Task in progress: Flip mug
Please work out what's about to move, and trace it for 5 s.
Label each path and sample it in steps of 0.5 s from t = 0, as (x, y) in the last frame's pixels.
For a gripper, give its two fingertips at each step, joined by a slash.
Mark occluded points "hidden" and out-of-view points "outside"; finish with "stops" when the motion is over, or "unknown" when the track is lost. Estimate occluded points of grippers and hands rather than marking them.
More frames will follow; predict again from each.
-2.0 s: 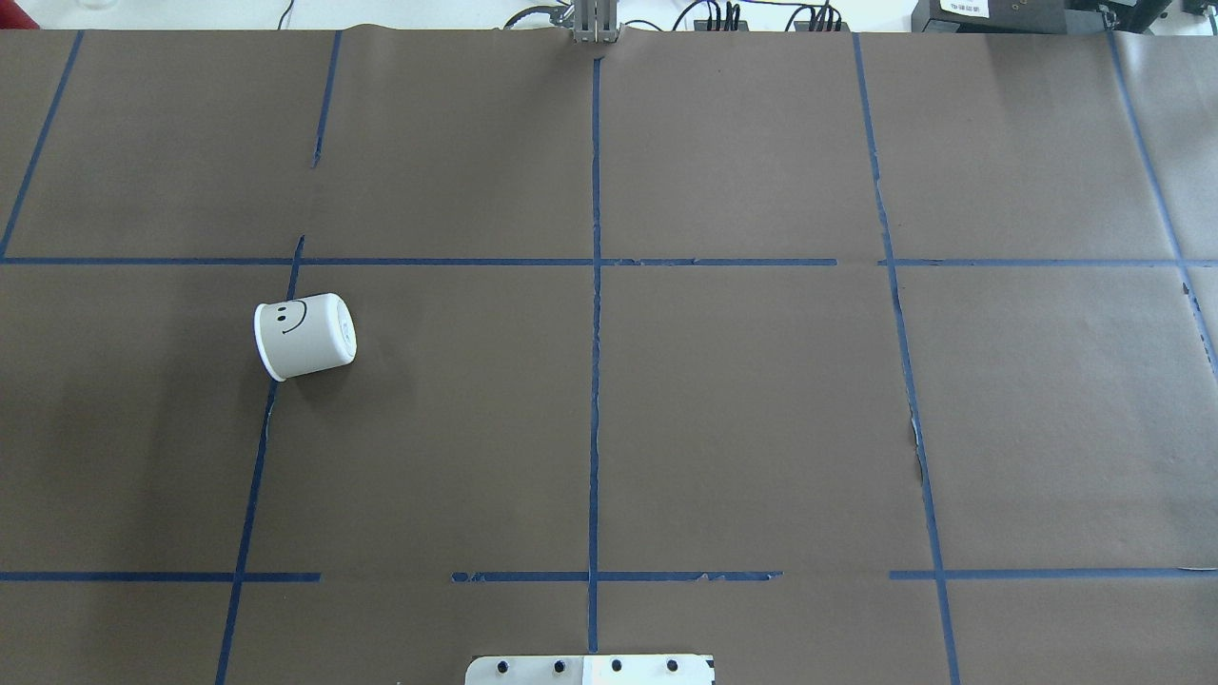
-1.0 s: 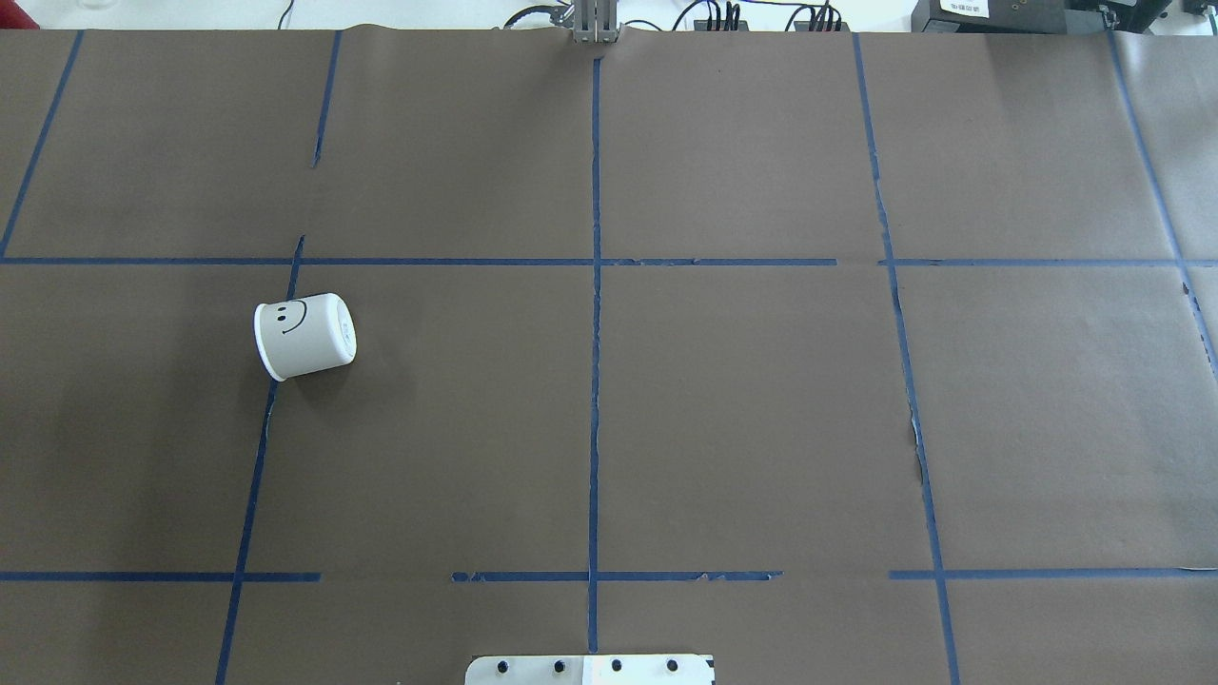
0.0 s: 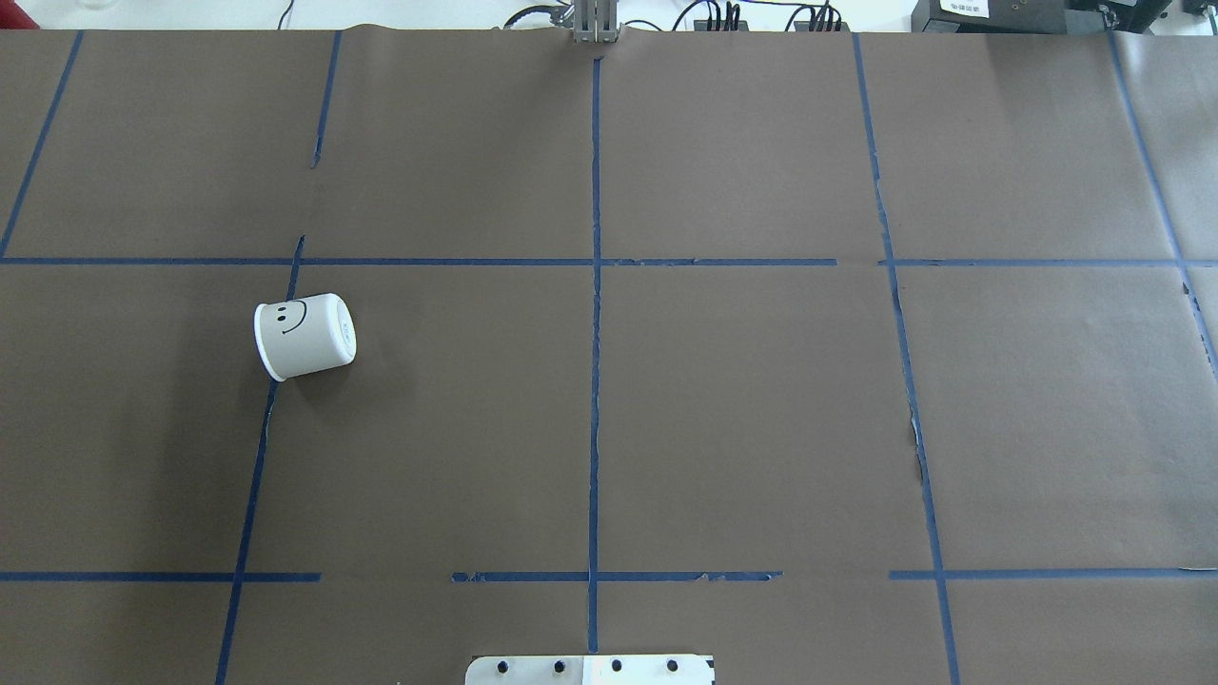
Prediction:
white smiley mug: (304, 337) (304, 337) (304, 337) (305, 337) (308, 338) (310, 340) (318, 336) (339, 318) (360, 301) (477, 268) (527, 278)
robot's left gripper: outside (44, 277)/(85, 240) (152, 293)/(165, 247) (230, 329)/(226, 284) (280, 347)/(280, 305) (304, 345)/(304, 314) (304, 320)/(304, 317) (315, 296)/(314, 294) (396, 264)/(397, 261) (495, 245)/(496, 242) (550, 258)/(553, 256)

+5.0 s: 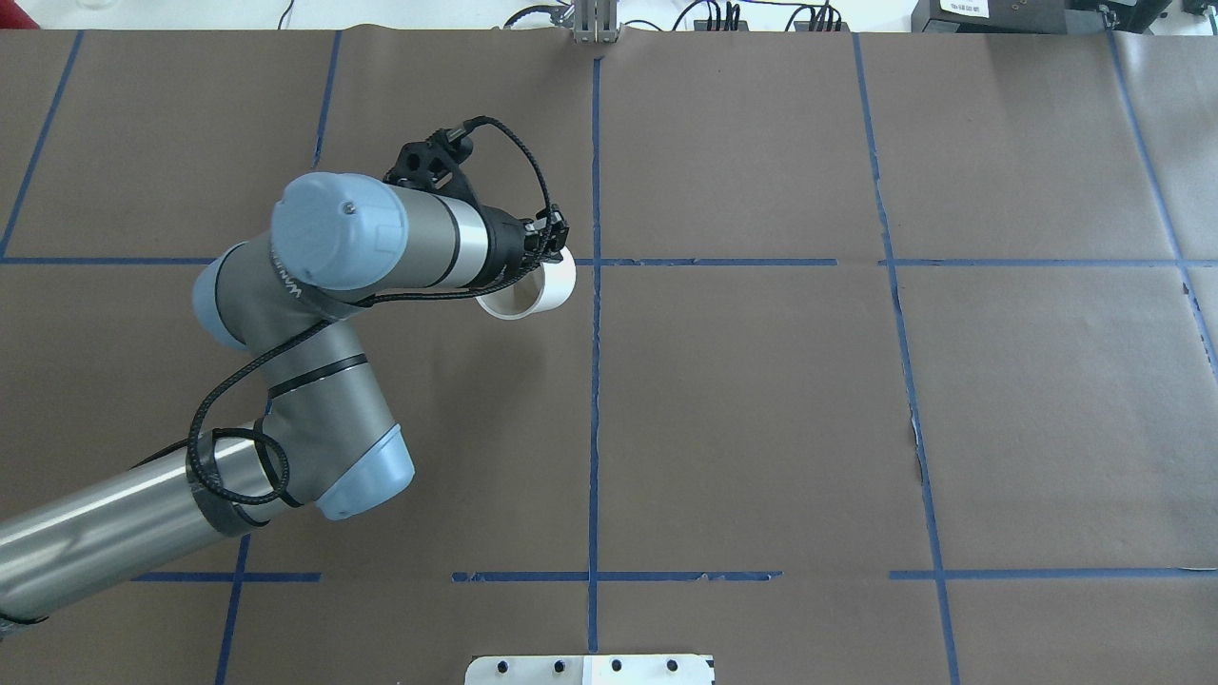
white smiley mug: (527, 278) (557, 294) (586, 310) (591, 314) (597, 318) stops
robot's left gripper: (550, 258)/(553, 256) (594, 285)/(598, 284) (615, 300)/(619, 298) (627, 304)/(630, 302) (627, 314)/(631, 312) (610, 319)/(648, 302) (591, 293)/(662, 263) (551, 212)/(636, 178) (340, 123)/(432, 103) (34, 73)/(131, 76) outside

